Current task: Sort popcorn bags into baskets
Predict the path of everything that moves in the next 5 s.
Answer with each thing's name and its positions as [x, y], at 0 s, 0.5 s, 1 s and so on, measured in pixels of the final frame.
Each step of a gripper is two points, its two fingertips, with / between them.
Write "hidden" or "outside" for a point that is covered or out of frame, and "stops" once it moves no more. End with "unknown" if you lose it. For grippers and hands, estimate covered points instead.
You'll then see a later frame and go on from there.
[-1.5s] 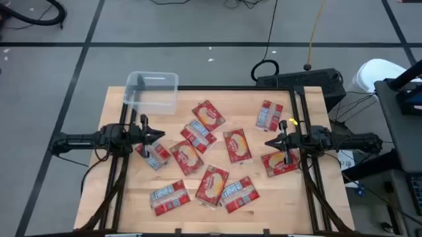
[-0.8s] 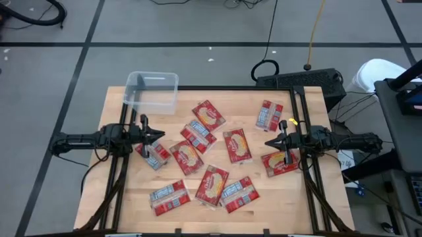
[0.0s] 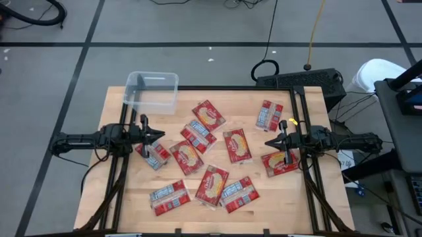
robot's left gripper: [165, 133]/[166, 135] [165, 133]/[166, 135] [165, 133]/[166, 135] [165, 133]/[166, 135] [165, 133]/[166, 135] [165, 133]/[165, 135] [166, 134]/[166, 135] [171, 125]/[171, 125] [182, 118]/[182, 118] [186, 117]/[186, 117] [177, 129]/[178, 130]

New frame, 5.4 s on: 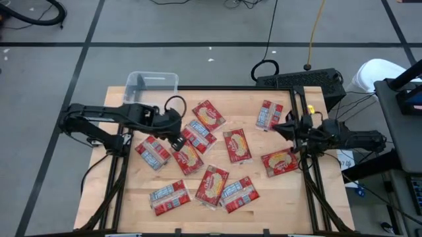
red popcorn bag: [187, 157] [187, 157] [187, 157] [188, 158] [194, 158] [200, 159] [205, 162] [210, 164] [209, 155] [208, 143] [210, 121]
robot's left gripper: [177, 133]/[181, 136] [173, 139]/[181, 145] [168, 145]/[176, 154] [172, 148]/[175, 158] [179, 151]/[179, 151] [189, 147]/[189, 147] [193, 149]/[193, 149] [198, 151]/[198, 151] [200, 149]/[200, 149] [189, 132]/[192, 139] [177, 121]/[179, 126]
robot's right gripper: [272, 126]/[272, 126] [271, 115]/[271, 115] [261, 120]/[261, 120] [259, 120]/[259, 120] [252, 122]/[252, 122] [240, 126]/[240, 126] [222, 149]/[224, 146] [212, 157]/[216, 152] [212, 155]/[213, 154] [210, 147]/[210, 147] [216, 118]/[216, 118]

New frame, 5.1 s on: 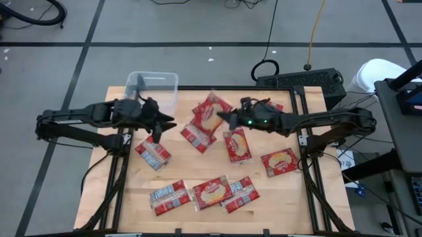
red popcorn bag: [211, 113] [219, 90] [216, 91] [207, 101] [208, 99] [207, 100] [191, 87] [174, 76] [157, 79] [157, 87] [157, 94]
robot's left gripper: [175, 119]/[177, 124] [178, 106]/[180, 114] [177, 91]/[176, 99] [185, 93]/[186, 102] [195, 103]/[194, 109] [191, 103]/[191, 104] [176, 89]/[177, 90] [162, 77]/[162, 79] [142, 79]/[143, 81] [151, 84]/[151, 85] [152, 88]/[154, 90]
robot's right gripper: [218, 112]/[218, 112] [227, 92]/[227, 92] [224, 94]/[224, 94] [215, 102]/[216, 101] [216, 101]/[216, 101] [215, 103]/[215, 101] [225, 107]/[229, 102] [240, 101]/[244, 96] [243, 114]/[246, 108] stops

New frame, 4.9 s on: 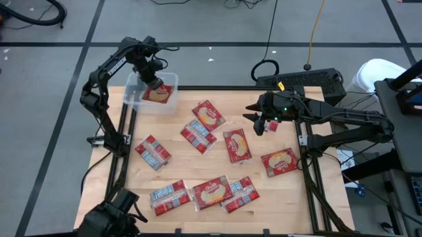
robot's left gripper: [153, 88]/[154, 89] [148, 89]/[150, 91] [145, 86]/[148, 88] [140, 76]/[148, 82] [151, 74]/[159, 79] [175, 88]/[178, 91] [185, 112]/[187, 116] [197, 136]/[199, 140] [194, 142]/[196, 146] stops
robot's right gripper: [243, 115]/[246, 108] [243, 114]/[246, 108] [243, 114]/[246, 108] [243, 114]/[246, 108] [244, 111]/[247, 106] [249, 123]/[254, 121] [247, 145]/[253, 144] [245, 154]/[253, 152] [233, 152]/[241, 154] [228, 144]/[236, 146] [234, 122]/[240, 120]

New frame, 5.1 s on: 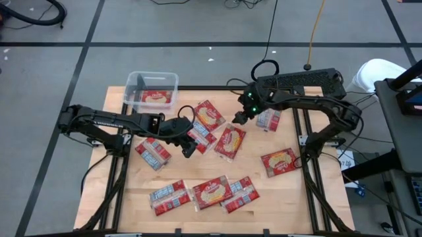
red popcorn bag: [230, 142] [228, 146] [226, 149] [225, 152] [223, 151] [222, 153] [221, 155] [221, 154] [220, 153] [220, 152] [215, 151]
robot's left gripper: [195, 141]/[197, 144] [194, 141]/[197, 144] [194, 138]/[197, 141] [196, 137]/[200, 140] [213, 142]/[218, 146] [215, 143]/[221, 150] [213, 142]/[218, 148] [213, 139]/[218, 142] [217, 146]/[221, 150] [219, 148]/[220, 148] [211, 142]/[211, 143]
robot's right gripper: [232, 122]/[236, 119] [233, 131]/[236, 126] [234, 137]/[235, 134] [235, 141]/[235, 141] [231, 138]/[231, 138] [229, 139]/[229, 139] [229, 141]/[229, 141] [228, 140]/[228, 140] [226, 138]/[226, 138] [226, 136]/[226, 136] [229, 122]/[230, 118]

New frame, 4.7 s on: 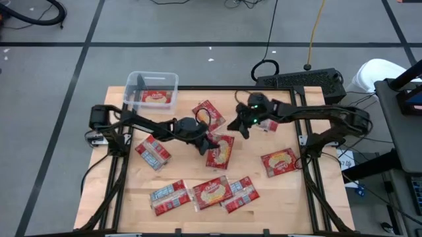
red popcorn bag: [220, 151] [213, 150] [206, 149] [200, 148] [200, 135] [201, 111] [202, 103] [205, 97] [201, 90] [182, 81] [163, 82]
robot's left gripper: [218, 145]/[218, 146] [208, 141]/[208, 142] [202, 140]/[202, 141] [201, 143]/[201, 145] [188, 119]/[190, 128] [173, 99]/[177, 108] [187, 96]/[190, 104] [193, 98]/[193, 100] [187, 92]/[187, 92] [171, 82]/[171, 83] [153, 82]/[153, 82]
robot's right gripper: [227, 128]/[228, 127] [224, 121]/[226, 117] [211, 139]/[212, 133] [206, 149]/[206, 147] [207, 137]/[207, 137] [209, 112]/[209, 112] [209, 100]/[209, 99] [212, 99]/[211, 98] [216, 102]/[217, 98] [226, 104]/[228, 98] [226, 103]/[228, 99]

